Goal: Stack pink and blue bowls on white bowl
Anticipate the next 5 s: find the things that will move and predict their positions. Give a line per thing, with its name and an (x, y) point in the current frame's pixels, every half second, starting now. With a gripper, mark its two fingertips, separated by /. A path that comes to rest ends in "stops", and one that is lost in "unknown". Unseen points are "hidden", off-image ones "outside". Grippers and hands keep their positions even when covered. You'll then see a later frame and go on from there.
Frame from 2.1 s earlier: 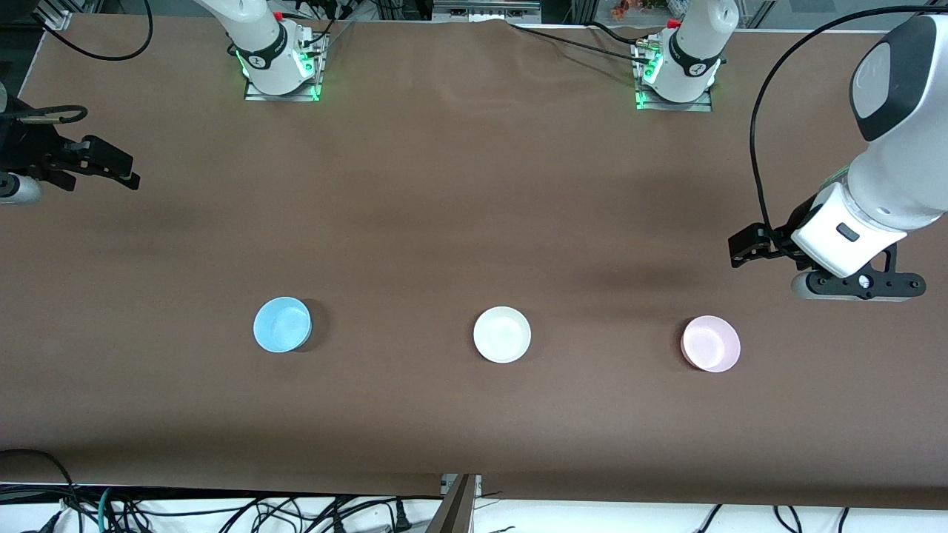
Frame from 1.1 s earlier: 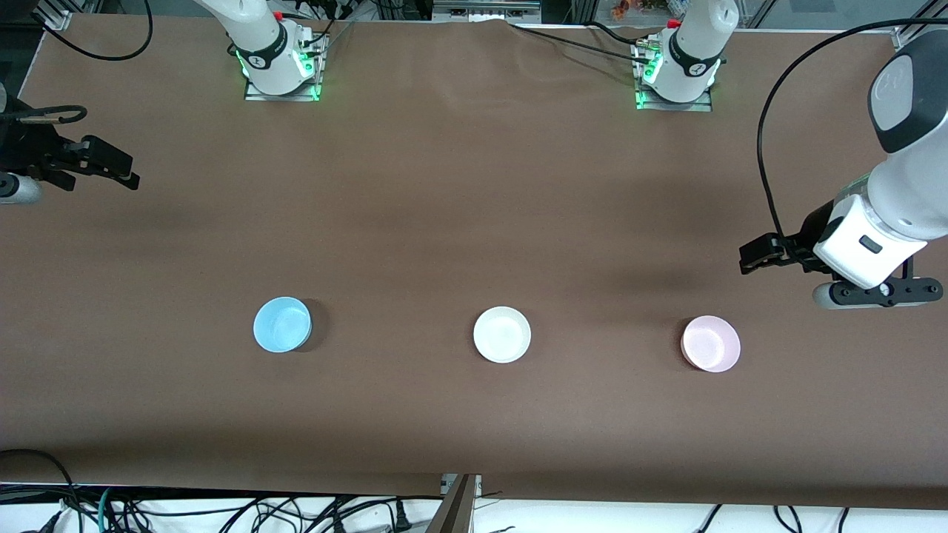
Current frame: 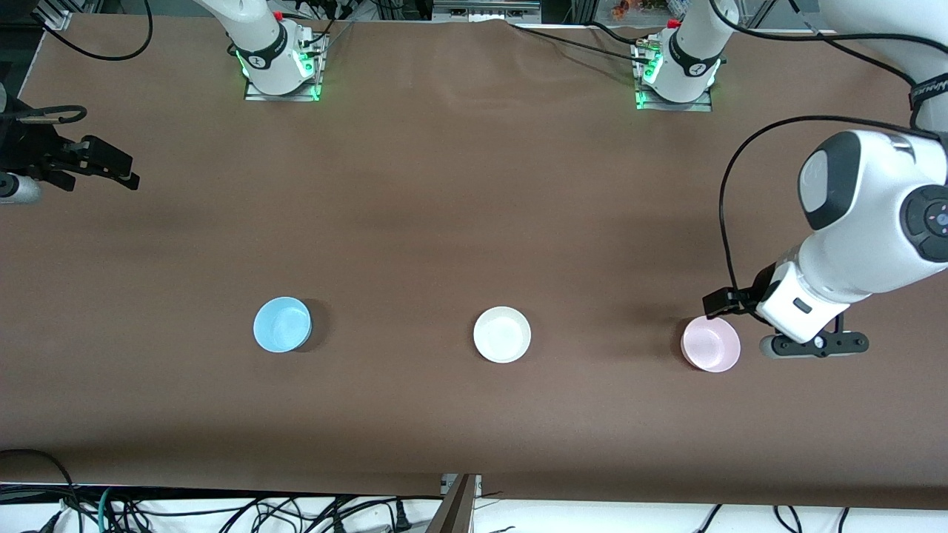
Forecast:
robot's left gripper: (709, 314)/(760, 312) (691, 337)/(738, 335) (677, 344)/(721, 341) (675, 347)/(718, 344) (673, 349)/(714, 346) (658, 353)/(698, 351) (651, 351)/(692, 353) (657, 352)/(698, 354) (657, 346)/(695, 348) (661, 347)/(691, 349) (669, 345)/(697, 347)

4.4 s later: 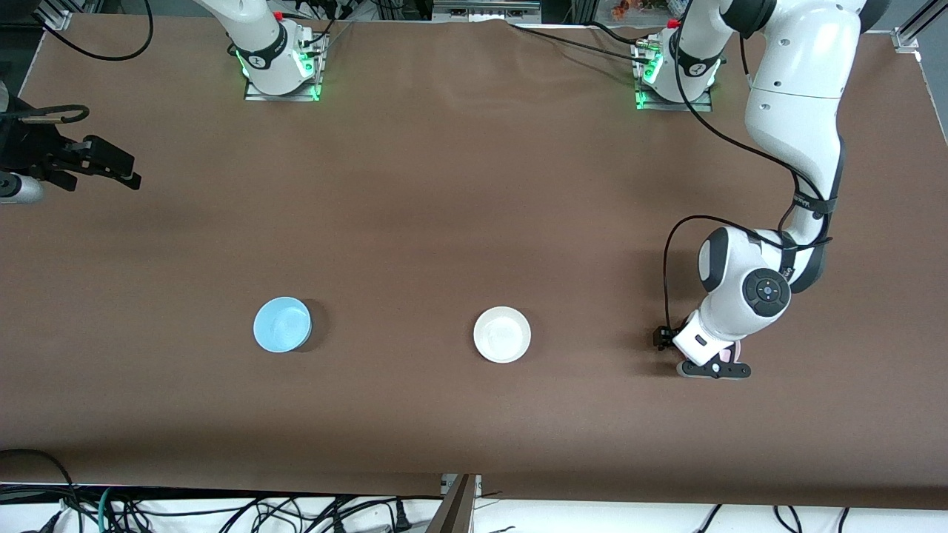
pink bowl: (711, 343) (711, 343) (711, 343) (711, 343) (711, 343) (711, 343) (713, 342) hidden (633, 312) hidden (550, 321)
robot's left gripper: (660, 347)/(691, 348) (668, 346)/(696, 348) (672, 344)/(694, 346) (674, 344)/(692, 346) (682, 345)/(690, 346) (687, 346)/(689, 346) (685, 347)/(686, 347) (654, 330)/(656, 330) (595, 312)/(596, 312) (559, 311)/(560, 310) (528, 334)/(529, 333)

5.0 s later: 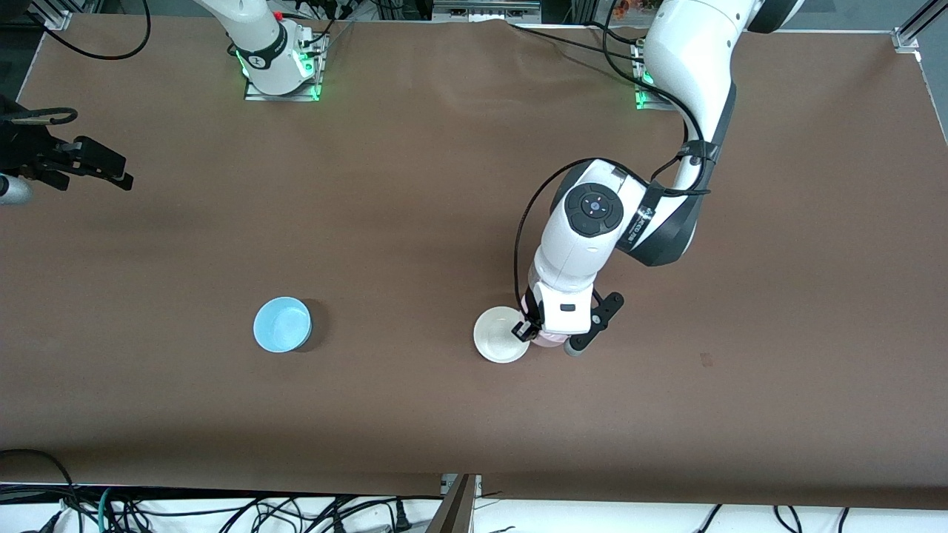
pink bowl: (550, 321) (534, 326) (518, 322) (511, 320) (510, 321) (510, 323) (508, 325) (503, 334) stops
robot's left gripper: (528, 334)/(529, 333) (511, 341)/(512, 340) (496, 333)/(497, 333) (495, 335)/(496, 334) (494, 337)/(495, 336) (495, 338)/(495, 337) (494, 338)/(495, 337) (491, 342)/(498, 333) (492, 344)/(499, 335) (494, 341)/(502, 331) (505, 328)/(514, 319)
robot's right gripper: (69, 184)/(128, 184) (68, 184)/(126, 185) (66, 184)/(124, 185) (66, 184)/(124, 185) (65, 184)/(124, 185) (65, 184)/(124, 185) (65, 184)/(124, 185) (65, 185)/(124, 185) (65, 185)/(124, 185) (64, 189)/(123, 190) (93, 213)/(149, 213)

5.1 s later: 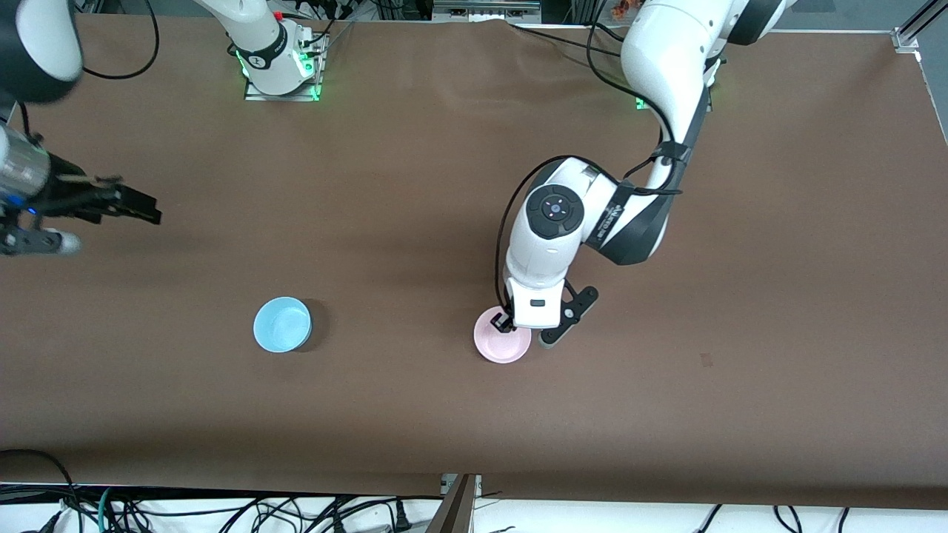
blue bowl: (281, 324) (281, 324) (281, 324) (281, 324) (281, 324) (283, 324) (290, 325) (323, 330) (394, 327) (460, 315) (496, 323)
robot's left gripper: (510, 326)/(520, 316) (570, 312)/(584, 304) (637, 313)/(656, 308) (683, 314)/(703, 310) (727, 312)/(748, 310) (764, 304)/(786, 304) (770, 281)/(795, 282) (770, 252)/(799, 254) (753, 254)/(789, 258) stops
robot's right gripper: (103, 218)/(157, 219) (129, 240)/(180, 242) (189, 293)/(233, 294) (229, 320)/(269, 322) (243, 323)/(274, 325) (254, 322)/(271, 323) (262, 321)/(267, 322) (292, 328)/(293, 328) (372, 322)/(372, 322) (437, 303)/(438, 303) (475, 313)/(476, 313)

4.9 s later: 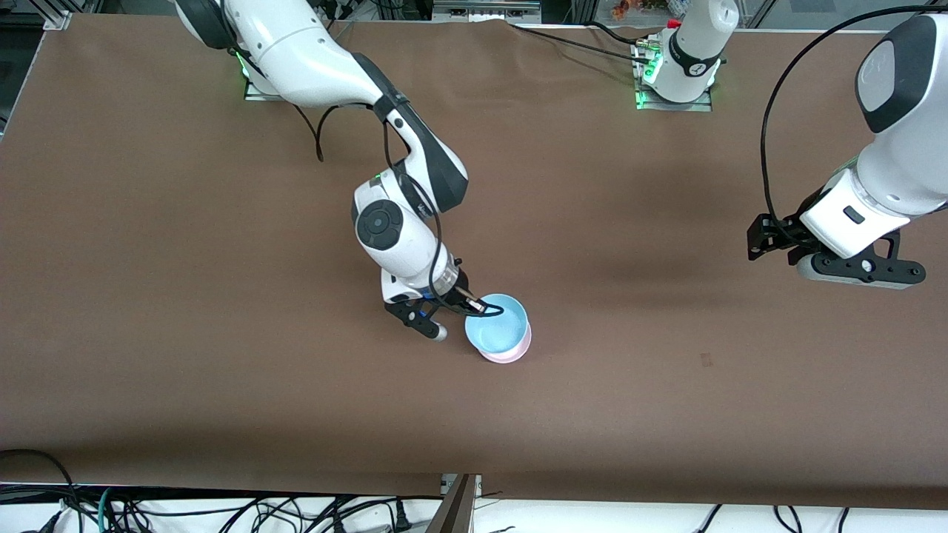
robot's right gripper: (474, 312)/(475, 312) (477, 311)/(478, 312) (480, 311)/(480, 311) (480, 313)/(481, 313) (475, 311)/(485, 318) (446, 313)/(467, 328) (310, 316)/(348, 339) (169, 253)/(211, 271) (117, 215)/(167, 227) (110, 212)/(164, 220) (90, 182)/(145, 189)

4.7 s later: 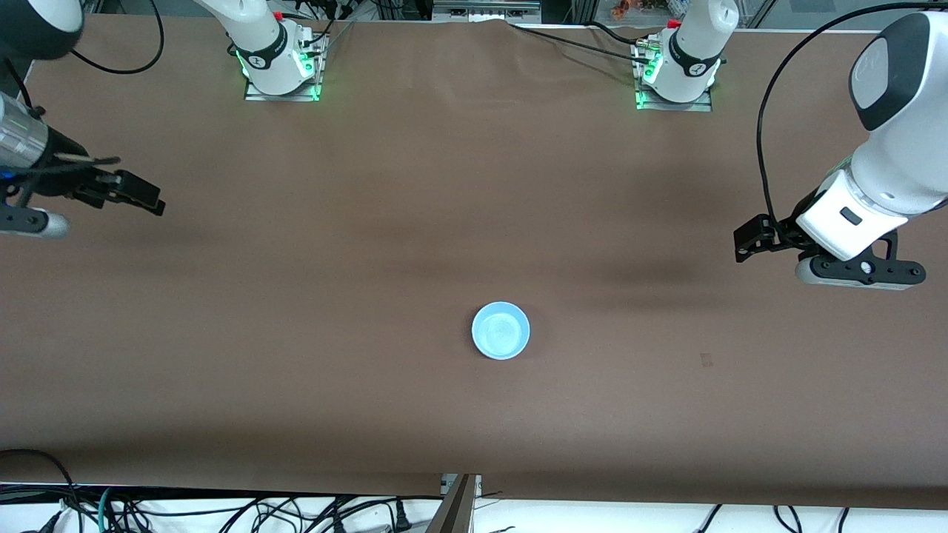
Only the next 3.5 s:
robot's right gripper: (103, 201)/(158, 208) (88, 180)/(144, 186) (80, 180)/(137, 187) (96, 175)/(154, 179) stops

